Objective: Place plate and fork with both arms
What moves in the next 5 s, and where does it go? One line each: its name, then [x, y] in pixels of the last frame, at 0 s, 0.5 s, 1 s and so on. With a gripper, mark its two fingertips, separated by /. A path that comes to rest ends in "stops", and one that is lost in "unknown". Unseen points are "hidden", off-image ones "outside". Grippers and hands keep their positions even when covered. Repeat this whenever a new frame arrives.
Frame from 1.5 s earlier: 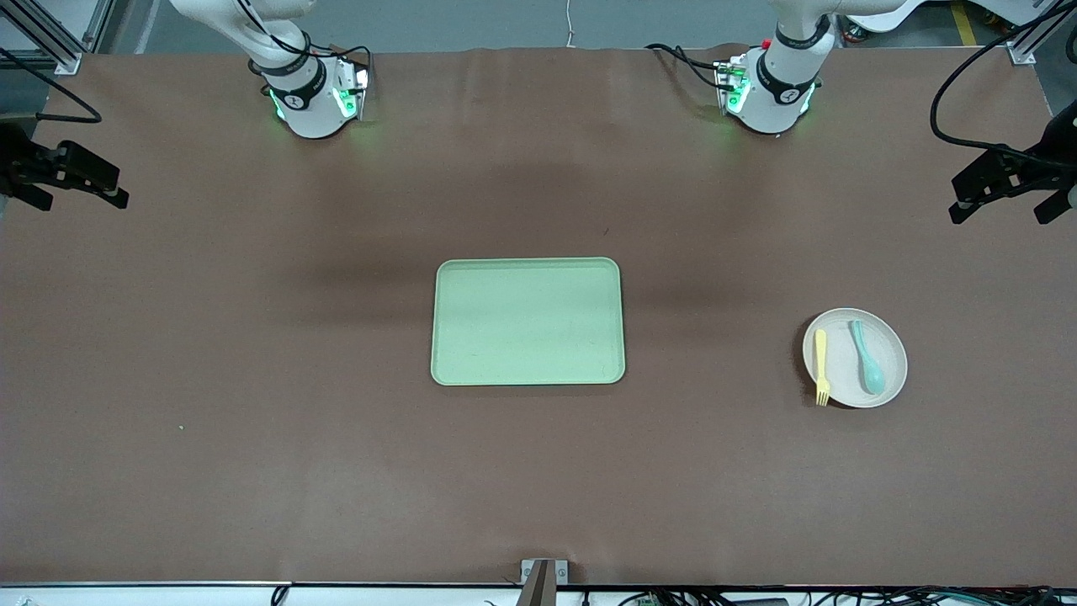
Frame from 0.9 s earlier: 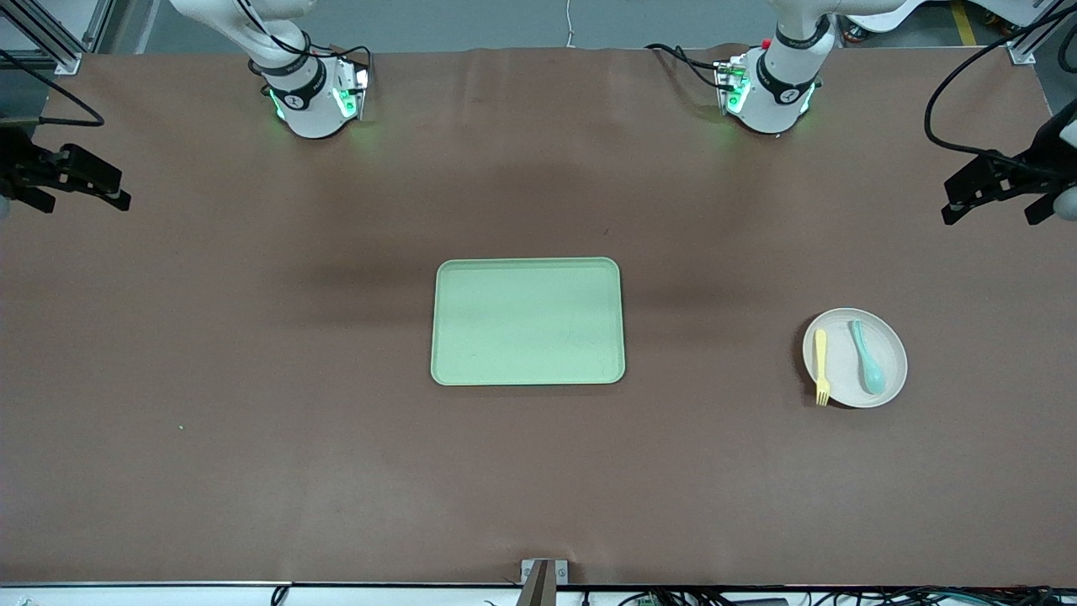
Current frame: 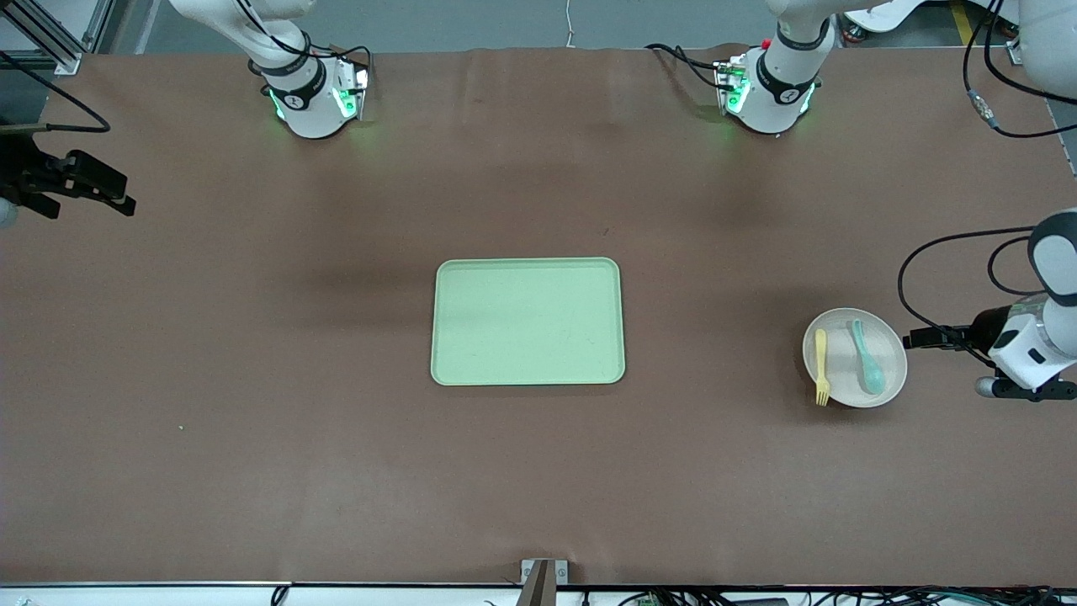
beige round plate: [855, 357] [855, 357] [855, 357] [854, 359] [840, 371] [795, 385] [688, 379] [596, 363] [567, 347] [559, 332] [560, 328]
yellow fork: [821, 367] [821, 367] [821, 367] [820, 367] [806, 378] [760, 390] [655, 387] [566, 374] [541, 359] [532, 343] [532, 339]
teal spoon: [867, 359] [867, 359] [867, 359] [866, 361] [856, 374] [812, 390] [705, 380] [613, 362] [584, 346] [576, 331] [576, 327]
robot's left gripper: [907, 345]/[953, 347] [889, 358]/[918, 365] [892, 361]/[903, 364] [897, 364]/[899, 364] [898, 383]/[900, 384] [843, 395]/[845, 396] [733, 380]/[735, 380] [639, 361]/[641, 361] [604, 344]/[606, 344] [603, 328]/[605, 328] [596, 326]/[609, 327]
robot's right gripper: [61, 211]/[131, 209] [64, 215]/[133, 212] [64, 215]/[133, 212] [64, 215]/[134, 212] [70, 215]/[139, 212] [98, 229]/[165, 225] [169, 247]/[231, 237] [310, 281]/[367, 275] [405, 297]/[458, 294] [451, 307]/[502, 301] [494, 321]/[539, 314]

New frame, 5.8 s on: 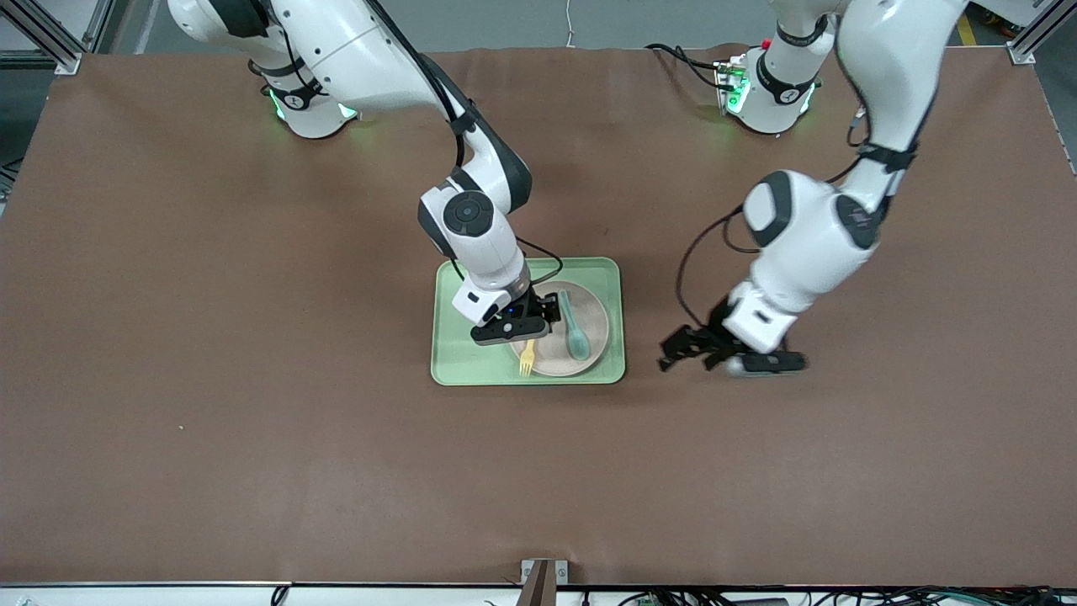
yellow fork: [532, 338] [532, 338] [532, 338] [532, 338] [532, 338] [531, 337] [529, 335] [518, 336] [473, 348] [465, 340] [466, 336]
robot's left gripper: [662, 367]/[703, 366] [792, 352]/[839, 348] [870, 278]/[931, 274] [906, 231]/[972, 229] [919, 260]/[990, 260] [917, 255]/[988, 256] [926, 245]/[998, 248] stops
robot's right gripper: [513, 335]/[548, 330] [519, 339]/[552, 335] [517, 340]/[549, 337] [527, 336]/[547, 334] [529, 335]/[546, 333] [532, 336]/[540, 335] [529, 332]/[538, 332] [517, 326]/[526, 326] [464, 343]/[472, 344] [463, 330]/[471, 331] [466, 321]/[484, 322]

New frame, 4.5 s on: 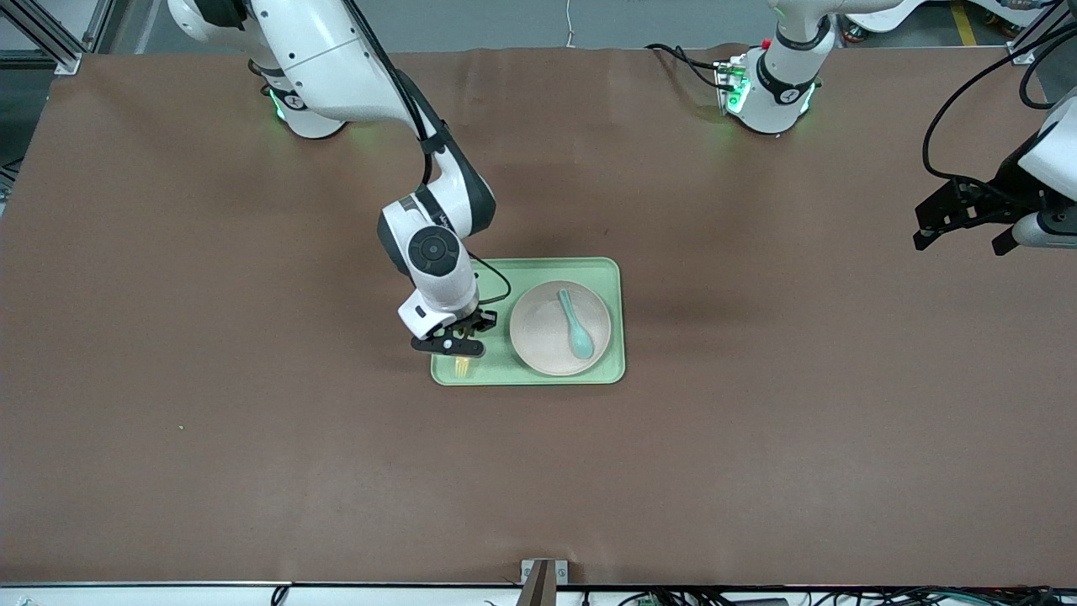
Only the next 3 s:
robot's right gripper: [462, 331]/[470, 332] [468, 322]/[484, 323] [421, 306]/[464, 309] [264, 268]/[314, 273] [72, 239]/[129, 238] [16, 232]/[86, 231] [28, 230]/[99, 227]

